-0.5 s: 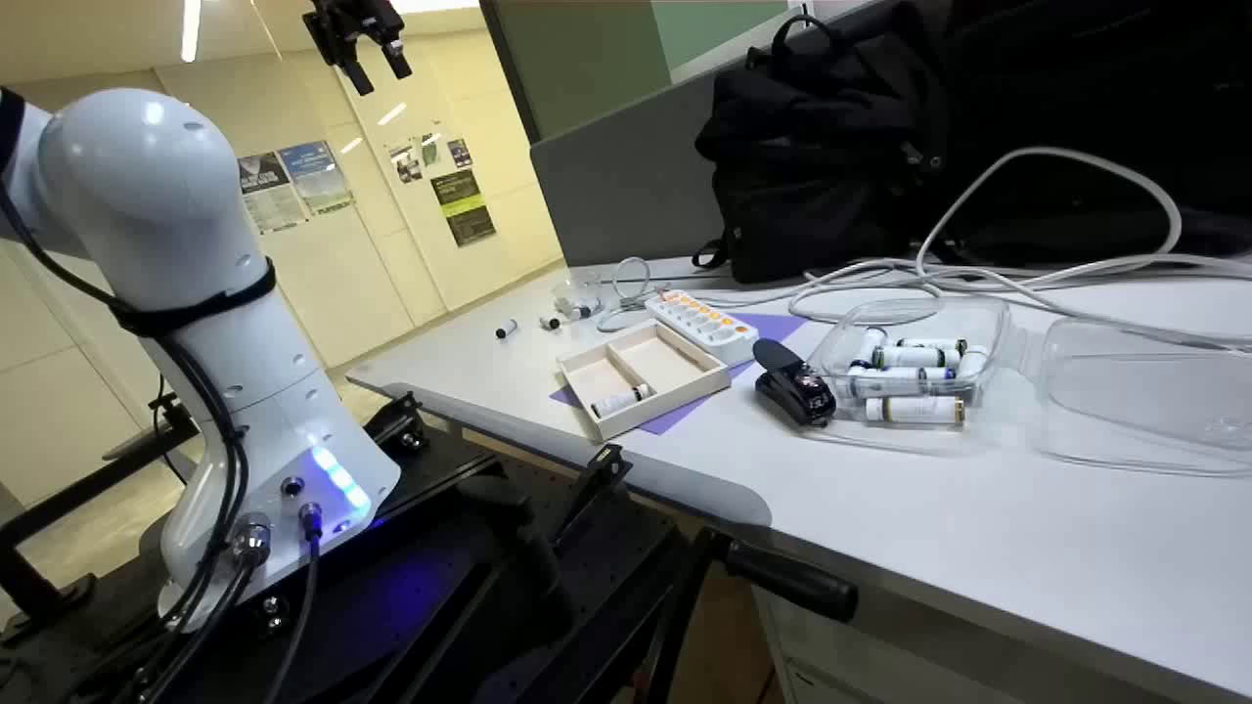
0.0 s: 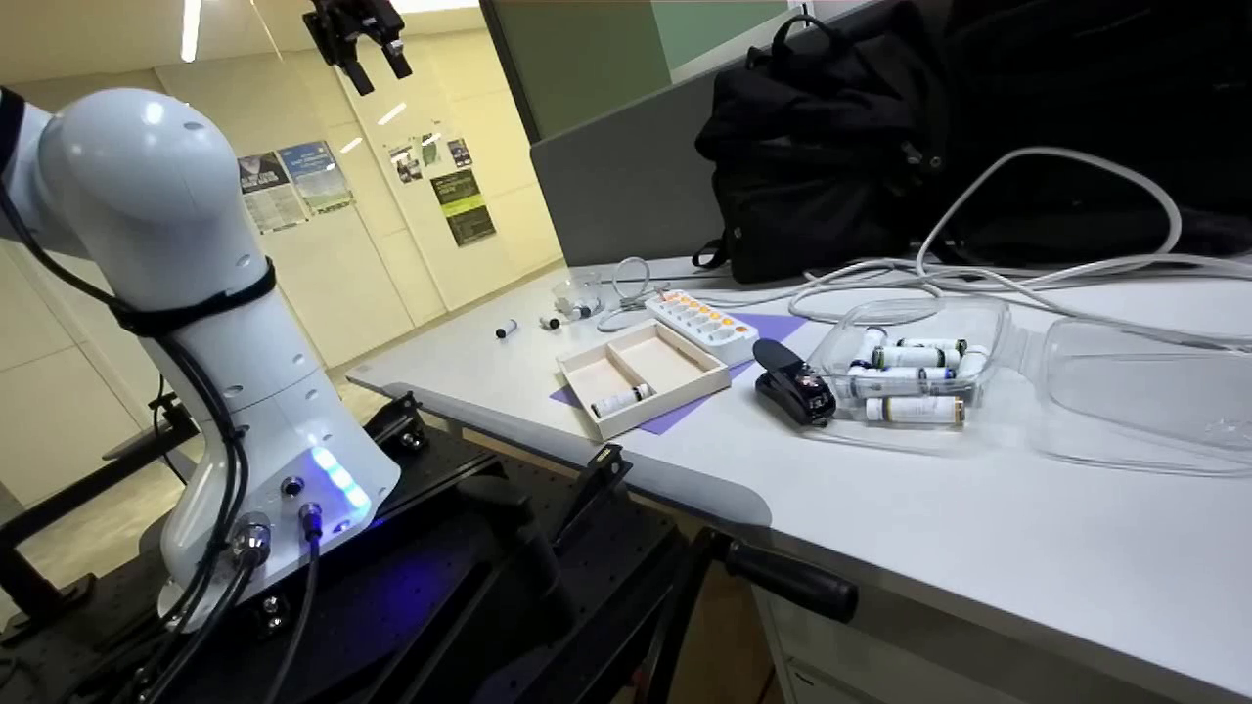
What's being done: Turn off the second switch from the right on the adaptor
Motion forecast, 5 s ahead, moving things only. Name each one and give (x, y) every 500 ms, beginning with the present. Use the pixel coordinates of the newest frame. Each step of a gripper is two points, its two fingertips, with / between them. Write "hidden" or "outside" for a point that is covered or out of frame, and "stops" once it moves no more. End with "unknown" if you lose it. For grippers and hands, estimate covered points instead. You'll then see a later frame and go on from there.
gripper: (407, 76)/(372, 91) (473, 49)/(443, 66) (623, 89)/(606, 93) (658, 174)/(656, 173) (660, 177)/(659, 177) (680, 204)/(680, 204) (715, 256)/(714, 255) (731, 296)/(731, 296) (738, 314)/(738, 314) stops

